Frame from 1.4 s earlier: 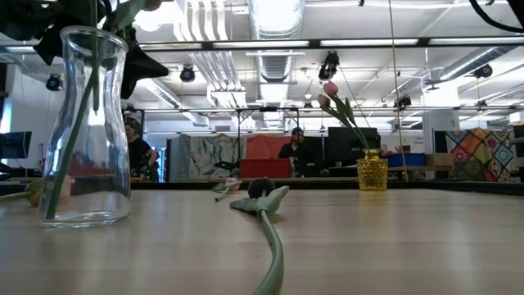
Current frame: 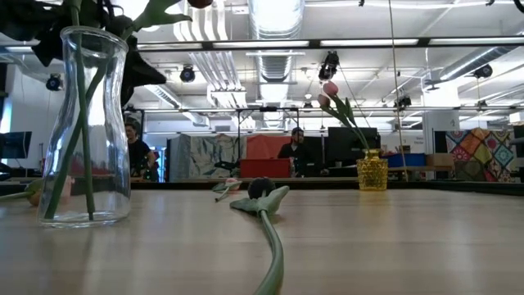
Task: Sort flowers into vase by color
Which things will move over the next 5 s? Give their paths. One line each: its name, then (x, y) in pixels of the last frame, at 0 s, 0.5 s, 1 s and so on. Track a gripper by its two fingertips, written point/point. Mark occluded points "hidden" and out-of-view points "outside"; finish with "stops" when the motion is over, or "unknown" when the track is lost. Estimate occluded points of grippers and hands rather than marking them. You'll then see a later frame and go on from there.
pink tulip: (34, 193) (34, 193) (34, 193) (34, 193) (34, 193) (36, 191) (62, 153) (136, 79) (196, 68) (231, 68) (244, 66)
robot's left gripper: (166, 80)/(166, 80) (143, 101)/(143, 101) (99, 93)/(99, 93) (9, 117)/(9, 117) (2, 185)/(13, 181) (5, 207)/(23, 202) (56, 159)/(56, 159) (132, 67)/(132, 67) (207, 51)/(207, 51) (243, 28)/(243, 28) (255, 22)/(255, 22)
robot's right gripper: outside (264, 13)/(264, 13) (285, 33)/(285, 33) (289, 38)/(289, 38) (289, 38)/(289, 38) (289, 38)/(289, 38) (290, 36)/(290, 36) (297, 23)/(297, 23) (290, 24)/(290, 25) (256, 33)/(259, 40) (248, 29)/(251, 36)

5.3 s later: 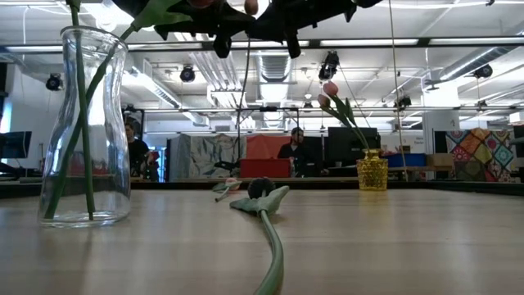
pink tulip: (246, 67) (290, 62) (334, 57) (356, 72) (359, 75) (359, 90) (353, 107) (349, 116) stops
robot's left gripper: (255, 21)/(255, 21) (255, 25)/(254, 19) (254, 29)/(253, 20) (254, 32)/(253, 24) (254, 35)/(253, 27) (253, 36)/(253, 28) (253, 36)/(253, 28) (246, 60)/(247, 53) (239, 77)/(240, 72) (213, 86)/(214, 80) (203, 78)/(204, 73)
robot's right gripper: (249, 33)/(250, 35) (266, 27)/(266, 27) (324, 42)/(324, 42) (351, 63)/(351, 63) (354, 65)/(354, 65) (354, 81)/(354, 81) (357, 93)/(362, 93) (359, 65)/(367, 66) (357, 61)/(358, 62) (347, 40)/(347, 40) (321, 89)/(322, 91)

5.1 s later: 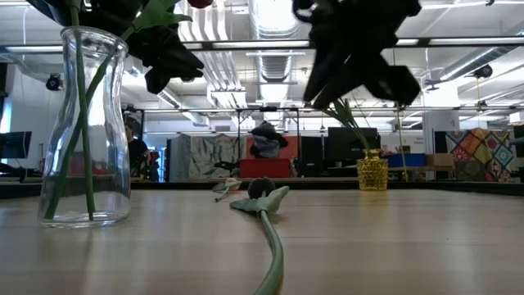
dark red rose with green stem: (267, 225) (267, 225) (328, 238) (278, 67) hidden hidden (107, 28) (114, 42) (102, 60) (105, 86) (105, 86)
robot's left gripper: (202, 75)/(203, 70) (193, 66)/(194, 60) (186, 65)/(187, 59) (183, 62)/(183, 56) (182, 60)/(183, 54) (178, 59)/(179, 53) stops
robot's right gripper: (309, 100)/(314, 106) (252, 165)/(283, 178) (257, 204)/(266, 207) (264, 52)/(265, 52) outside outside outside outside outside outside outside

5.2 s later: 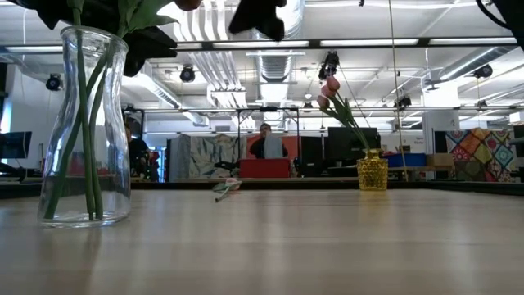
pink tulip with leaves: (227, 188) (227, 188) (227, 188) (227, 188) (227, 181) (227, 147) (227, 113) (256, 86) (330, 69) (361, 72) (364, 84)
robot's left gripper: (176, 55)/(177, 49) (176, 55)/(177, 49) (177, 57)/(178, 51) (177, 56)/(177, 50) (176, 55)/(177, 49) (176, 55)/(176, 49) (178, 50)/(178, 44) (182, 39)/(183, 32) (184, 35)/(185, 28) (185, 36)/(186, 30) (186, 40)/(187, 34)
robot's right gripper: (236, 30)/(236, 30) (230, 107)/(230, 108) (234, 156)/(245, 160) (229, 174)/(240, 177) (228, 189)/(240, 191) (229, 191)/(230, 191) (227, 119)/(227, 119) (263, 82)/(263, 82) (336, 47)/(336, 47) (362, 65)/(362, 65) (360, 77)/(360, 77)

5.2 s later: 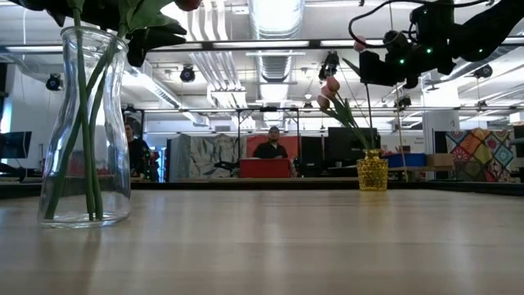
pink tulip with leaves: (365, 87) (364, 105) (362, 115) (355, 115) stops
robot's left gripper: (186, 41)/(187, 35) (185, 41)/(187, 35) (185, 41)/(187, 36) (186, 41)/(187, 35) (186, 38)/(187, 32) (184, 41)/(184, 34) (184, 39)/(184, 32) (184, 38)/(183, 31) (182, 39)/(182, 32) (179, 35)/(179, 28) (179, 34)/(178, 27)
robot's right gripper: (361, 81)/(361, 81) (361, 100)/(362, 100) (358, 106)/(366, 109) (362, 78)/(369, 83) (407, 78)/(409, 80) outside outside outside outside outside outside

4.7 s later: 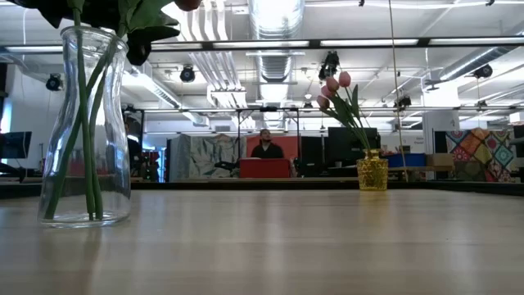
red rose with green stem: hidden hidden hidden (110, 41) (108, 84) (103, 94) stops
robot's left gripper: (179, 33)/(178, 26) (179, 34)/(178, 27) (176, 35)/(175, 28) (163, 27)/(162, 20) (163, 28)/(162, 21) (167, 10)/(165, 2) (187, 4)/(187, 4) (208, 36)/(208, 36) (198, 68)/(198, 68) (165, 83)/(165, 83) (145, 110)/(145, 110)
robot's right gripper: outside outside outside outside outside outside outside (329, 27)/(329, 27) (354, 72)/(354, 72) (396, 93)/(396, 93) (407, 91)/(407, 91)

